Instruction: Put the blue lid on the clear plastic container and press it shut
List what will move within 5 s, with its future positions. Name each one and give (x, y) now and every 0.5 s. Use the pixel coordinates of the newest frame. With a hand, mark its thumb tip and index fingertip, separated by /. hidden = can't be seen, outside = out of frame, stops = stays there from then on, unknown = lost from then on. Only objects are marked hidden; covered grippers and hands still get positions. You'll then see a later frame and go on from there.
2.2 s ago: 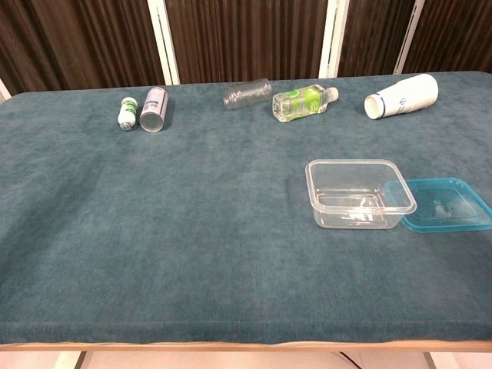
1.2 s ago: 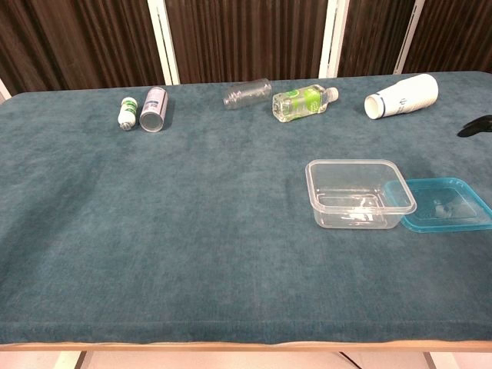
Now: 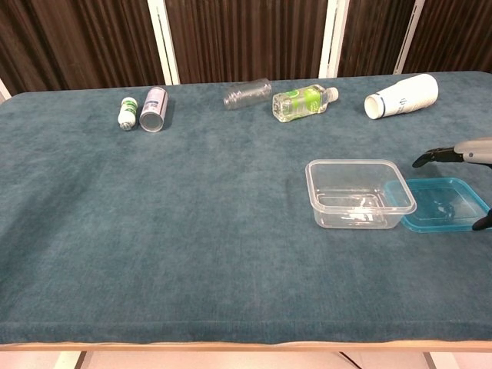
blue plastic lid: (438, 204) (436, 202) (443, 195) (455, 178) (446, 160) (396, 163) (361, 170) (353, 176) (354, 179) (357, 183) (359, 184)
five-fingered robot hand: (473, 228)/(413, 166) (463, 234)/(406, 172) (465, 228)/(412, 167) (477, 214)/(426, 148) (469, 203)/(417, 126) (416, 205)/(367, 128) (377, 210)/(336, 137) (366, 215)/(326, 142) (366, 217)/(326, 141) (371, 218)/(331, 144) (382, 220)/(337, 146)

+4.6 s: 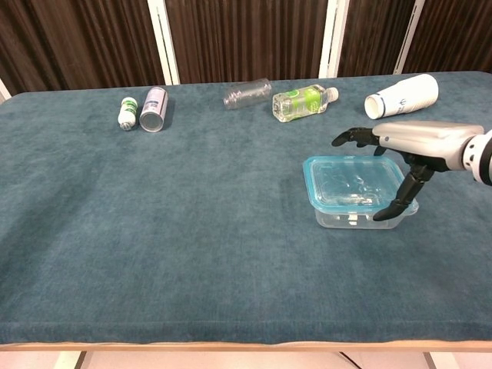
five-fingered robot hand: (373, 218)/(332, 145) (384, 221)/(338, 146) (429, 231)/(363, 149) (450, 252)/(373, 170) (455, 258)/(377, 178) (460, 260)/(382, 180) (465, 261)/(386, 181) (468, 261)/(389, 181) (470, 262)/(390, 181) (474, 265)/(392, 183) (472, 261)/(392, 180)

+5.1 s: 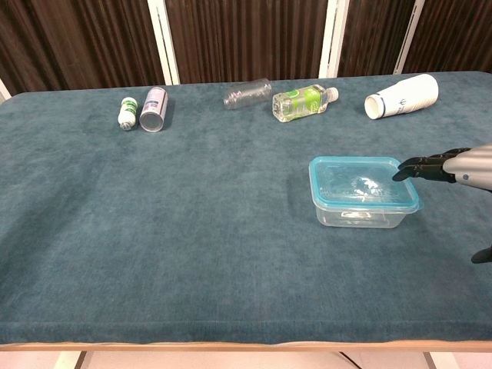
five-fingered robot hand: (471, 260)/(392, 179) (438, 214)/(373, 136) (389, 179)/(352, 135) (376, 196)/(337, 148) (375, 198)/(339, 153) (374, 193)/(339, 153) (371, 188)/(334, 137) (411, 221)/(355, 160) (424, 236)/(367, 177) (418, 243)/(359, 183) (413, 247)/(353, 187)

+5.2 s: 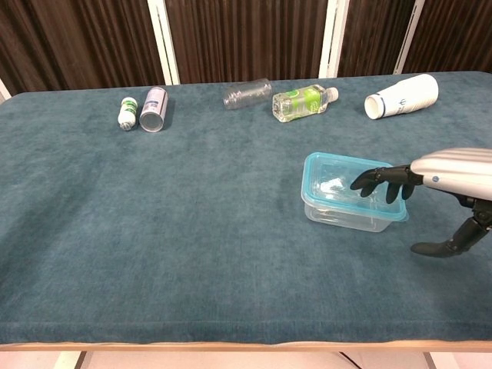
five-fingered robot hand: (411, 248)/(351, 188) (408, 242)/(348, 180) (384, 234)/(326, 173) (352, 233)/(297, 173) (347, 240)/(293, 182) (347, 244)/(293, 185) (348, 244)/(295, 186) (348, 232)/(297, 173) (340, 211)/(294, 153) (327, 207)/(282, 150) (323, 181)/(282, 151)

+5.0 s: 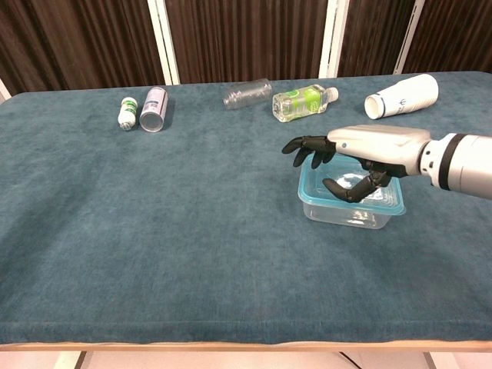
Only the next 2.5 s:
five-fingered robot hand: (323, 181)/(282, 151) (323, 178)/(282, 152) (325, 180)/(285, 155) (331, 175)/(290, 148) (343, 155)/(299, 123) outside

